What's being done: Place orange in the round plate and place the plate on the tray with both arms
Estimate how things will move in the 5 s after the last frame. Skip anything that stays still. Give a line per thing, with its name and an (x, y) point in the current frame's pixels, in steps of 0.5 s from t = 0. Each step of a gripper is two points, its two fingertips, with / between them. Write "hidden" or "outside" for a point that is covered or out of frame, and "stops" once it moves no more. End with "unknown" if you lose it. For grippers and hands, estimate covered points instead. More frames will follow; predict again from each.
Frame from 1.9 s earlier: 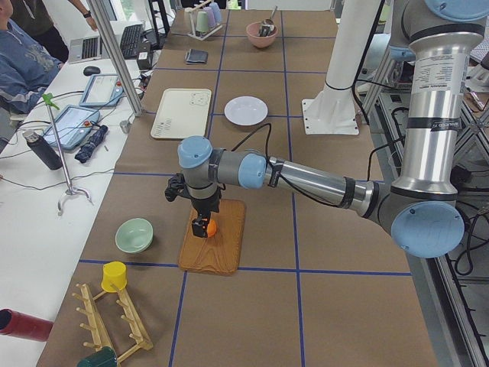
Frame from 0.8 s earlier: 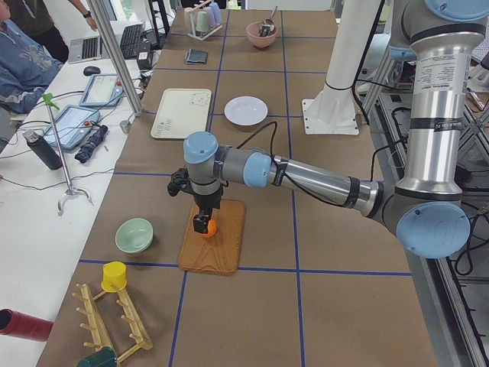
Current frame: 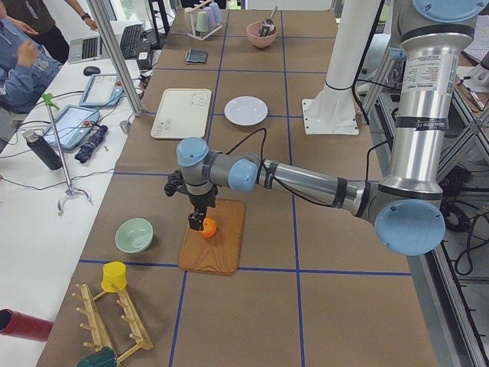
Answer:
orange: (208, 227) (208, 227) (208, 227) (208, 227) (207, 224) (206, 220) (206, 208) (221, 158) (236, 116) (241, 113) (247, 109)
robot's left gripper: (201, 229)/(212, 208) (199, 229)/(210, 210) (200, 232)/(212, 213) (197, 234)/(208, 215) (199, 236)/(210, 217) (201, 236)/(211, 219) (200, 216)/(207, 202) (218, 155)/(220, 143) (233, 121)/(234, 111) (243, 115)/(244, 106) (247, 115)/(247, 105)

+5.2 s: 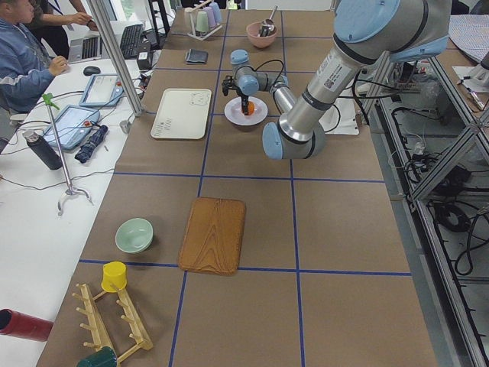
robot's left gripper: (246, 115)/(247, 105) (246, 115)/(247, 103) (240, 113)/(240, 100) (230, 123)/(231, 107) (221, 134)/(223, 117) (217, 137)/(218, 120) stops
robot's right gripper: (239, 9)/(236, 4) (238, 10)/(235, 5) (236, 20)/(234, 16) (235, 34)/(235, 33) (235, 57)/(234, 56) (239, 76)/(239, 76) (244, 88)/(245, 90) (250, 94)/(251, 98) (252, 99)/(253, 102) stops

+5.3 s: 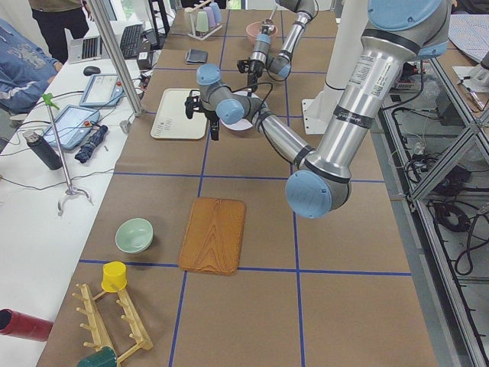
round white plate: (241, 115) hidden hidden hidden (194, 108) (190, 108) stops
robot's left gripper: (216, 140)/(217, 123) (215, 139)/(216, 121) (213, 139)/(214, 121) (213, 139)/(214, 121) (212, 139)/(213, 121) (212, 139)/(213, 121) (212, 139)/(212, 121) (211, 140)/(212, 122) (211, 140)/(212, 123) (210, 140)/(211, 123) (203, 145)/(206, 127)
robot's right gripper: (248, 97)/(249, 97) (237, 90)/(238, 91) (224, 90)/(225, 90) (214, 96)/(215, 96) (207, 101)/(208, 101) (204, 102)/(205, 102) (203, 103)/(203, 103) (201, 102)/(203, 104) (206, 94)/(215, 104) (220, 86)/(227, 94) (211, 74)/(217, 76)

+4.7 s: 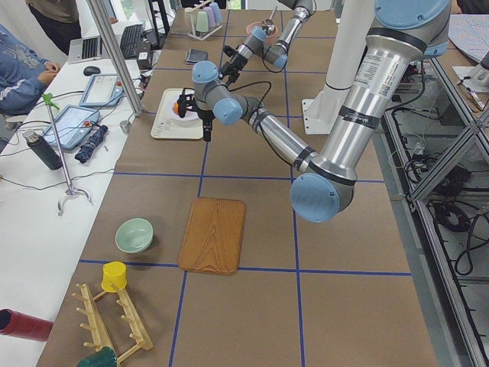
robot's left gripper: (208, 141)/(209, 123) (199, 153)/(203, 135) (193, 182)/(201, 163) (190, 209)/(203, 190) (193, 242)/(207, 220) (200, 250)/(210, 226) stops
robot's right gripper: (218, 82)/(225, 88) (206, 63)/(210, 62) (208, 39)/(208, 35) (216, 19)/(213, 12) (225, 5)/outside (230, 4)/outside (232, 4)/outside (232, 5)/outside stops

